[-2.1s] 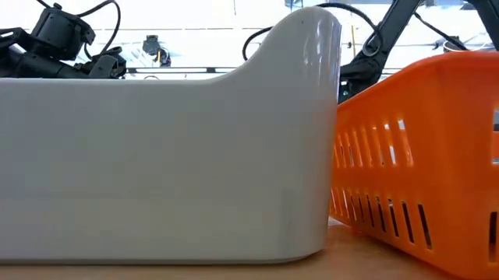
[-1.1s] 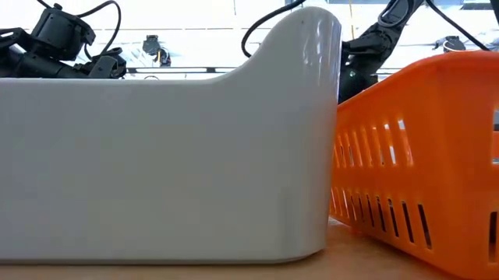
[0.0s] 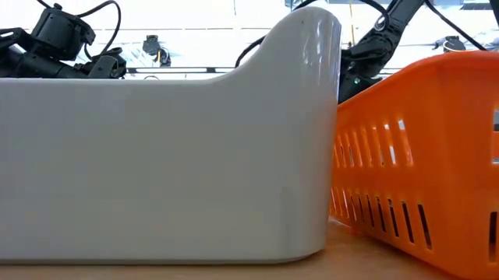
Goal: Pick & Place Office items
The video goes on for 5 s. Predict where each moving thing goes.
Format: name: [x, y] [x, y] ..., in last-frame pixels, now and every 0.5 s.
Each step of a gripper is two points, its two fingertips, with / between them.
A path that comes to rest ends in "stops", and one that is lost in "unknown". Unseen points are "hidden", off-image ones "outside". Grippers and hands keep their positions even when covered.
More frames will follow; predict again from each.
grey-blue box-shaped item: hidden hidden hidden hidden hidden [240, 37] [241, 24] [242, 25] [243, 26] [231, 33] [197, 47]
left gripper: [148, 113]/[148, 132] [148, 113]/[148, 132] [148, 112]/[148, 132] [152, 102]/[153, 123] [161, 62]/[165, 85] [187, 22]/[192, 46] [228, 1]/[228, 22] [238, 2]/[236, 21] [248, 4]/[243, 20] [243, 11]/[236, 27] [216, 26]/[205, 45]
right gripper: [287, 179]/[300, 184] [290, 175]/[300, 179] [292, 170]/[299, 173] [282, 153]/[289, 157] [249, 93]/[254, 93] [230, 41]/[236, 36] [230, 27]/[236, 22] [231, 29]/[237, 24] [232, 32]/[238, 25] [247, 29]/[253, 25] [285, 17]/[290, 21]

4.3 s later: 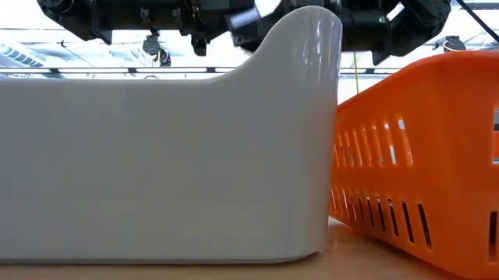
grey-blue box-shaped item: [244, 27] [211, 41] [177, 55] [150, 64] hidden hidden hidden hidden hidden hidden hidden
white plastic bin: [168, 159] [170, 159] [171, 159] [178, 159] [166, 116] [181, 147] [186, 157] stops
left gripper: [253, 5]/[248, 19] [227, 20]/[217, 38] [200, 35]/[187, 56] [179, 45]/[161, 68] [169, 43]/[157, 66] [183, 43]/[165, 66] [192, 40]/[181, 42] [197, 44]/[187, 20] [192, 76]/[181, 62] [187, 109]/[176, 103] [184, 145]/[172, 145]
right gripper: [232, 33]/[239, 26] [270, 22]/[275, 23] [307, 10]/[311, 19] [340, 0]/[342, 16] [339, 3]/[336, 20] stops

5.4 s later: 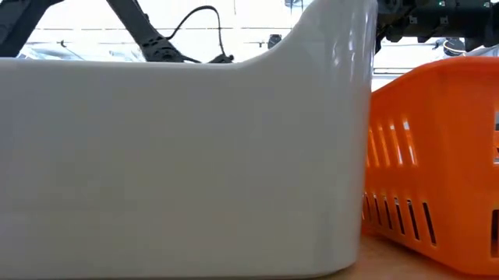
left gripper: [199, 167]/[179, 165] [211, 179]/[189, 175] [210, 177]/[190, 174] [209, 174]/[190, 172] [207, 174]/[189, 172] [202, 176]/[183, 173] [197, 178]/[178, 174] [194, 185]/[178, 182] [192, 187]/[181, 185] [195, 180]/[186, 179] [215, 129]/[208, 128]
right gripper: [337, 4]/[334, 21] [337, 4]/[334, 21] [337, 5]/[334, 22] [337, 6]/[334, 23] [337, 7]/[334, 24] [336, 9]/[333, 25] [335, 10]/[333, 27] [335, 15]/[333, 31] [335, 31]/[335, 48] stops

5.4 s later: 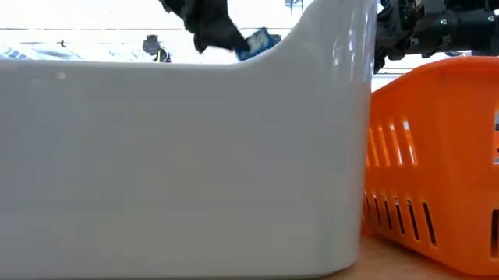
small blue box: [255, 45] [259, 5] [261, 13] [262, 18] [261, 17] hidden hidden hidden hidden hidden hidden
left gripper: [249, 48]/[245, 44] [257, 5]/[253, 2] [259, 13]/[254, 8] [260, 18]/[256, 13] [260, 18]/[255, 12] outside outside outside [217, 15]/[218, 6] outside outside
right gripper: [337, 35]/[337, 52] [299, 8]/[304, 33] [284, 3]/[286, 26] [270, 1]/[272, 21] [263, 5]/[268, 18] [278, 2]/[282, 6] outside outside [476, 82]/[483, 89] [470, 84]/[481, 91] [464, 86]/[479, 93]

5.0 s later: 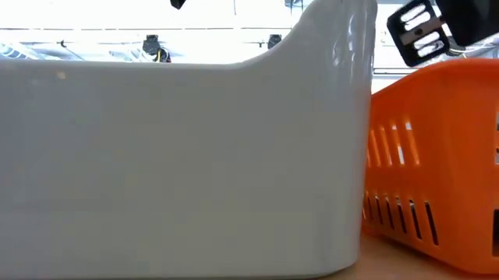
left gripper: outside [242, 33]/[246, 24] [226, 94]/[214, 91] [218, 143]/[198, 141] [216, 159]/[196, 157] [216, 160]/[197, 157] [223, 124]/[209, 120] [231, 88]/[221, 83] [235, 66]/[228, 61] outside outside
right gripper: [464, 86]/[479, 93] [448, 14]/[460, 16] [444, 0]/[456, 0] [444, 0]/[456, 0] [444, 0]/[456, 0] [444, 0]/[455, 0] [439, 0]/[451, 0] [435, 0]/[447, 0] [426, 2]/[435, 5] [410, 8]/[410, 16] [393, 14]/[386, 28]

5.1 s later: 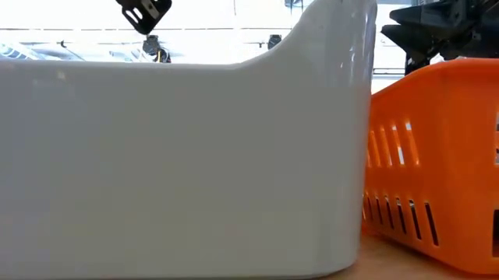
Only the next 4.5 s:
pink plug adapter: hidden hidden [132, 27] [138, 50] hidden hidden hidden hidden hidden hidden
white plastic bin: [186, 157] [186, 157] [186, 157] [184, 157] [175, 154] [170, 153] stops
left gripper: outside outside [106, 17]/[155, 54] [112, 69]/[154, 65] [124, 69]/[161, 59] [153, 58]/[174, 52] [208, 29]/[198, 19] [205, 60]/[191, 58] [211, 80]/[194, 84] [216, 124]/[197, 125]
right gripper: [390, 15]/[381, 30] [390, 15]/[381, 30] [390, 15]/[381, 31] [389, 18]/[380, 33] [389, 18]/[380, 33] [389, 18]/[380, 33] [389, 18]/[380, 34] [388, 20]/[379, 35] [384, 24]/[377, 39] [381, 28]/[376, 41]

